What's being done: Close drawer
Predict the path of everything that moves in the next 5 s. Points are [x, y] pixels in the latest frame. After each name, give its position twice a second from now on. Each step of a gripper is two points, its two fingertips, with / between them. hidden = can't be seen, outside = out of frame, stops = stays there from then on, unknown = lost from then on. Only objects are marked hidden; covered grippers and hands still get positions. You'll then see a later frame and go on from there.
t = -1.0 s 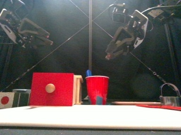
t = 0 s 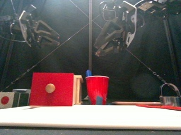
red drawer with wooden knob: [54, 89] [54, 89] [54, 89] [54, 89] [54, 89] [53, 89] [53, 89] [55, 90] [60, 90] stops
robot's left gripper: [56, 43]/[55, 35] [59, 52]/[61, 48] [66, 68]/[68, 66] [68, 82]/[70, 82] [69, 84]/[70, 84] [70, 84]/[71, 84] [69, 84]/[71, 84] [69, 84]/[70, 84] [69, 84]/[70, 85] [70, 84]/[71, 84] [73, 72]/[75, 71]
robot's right gripper: [99, 38]/[100, 51] [93, 46]/[94, 47] [83, 56]/[83, 57] [68, 62]/[68, 63] [56, 78]/[57, 78] [49, 77]/[49, 77] [49, 82]/[50, 82] [54, 83]/[54, 83] [59, 84]/[60, 84] [60, 84]/[60, 84] [71, 60]/[72, 61]

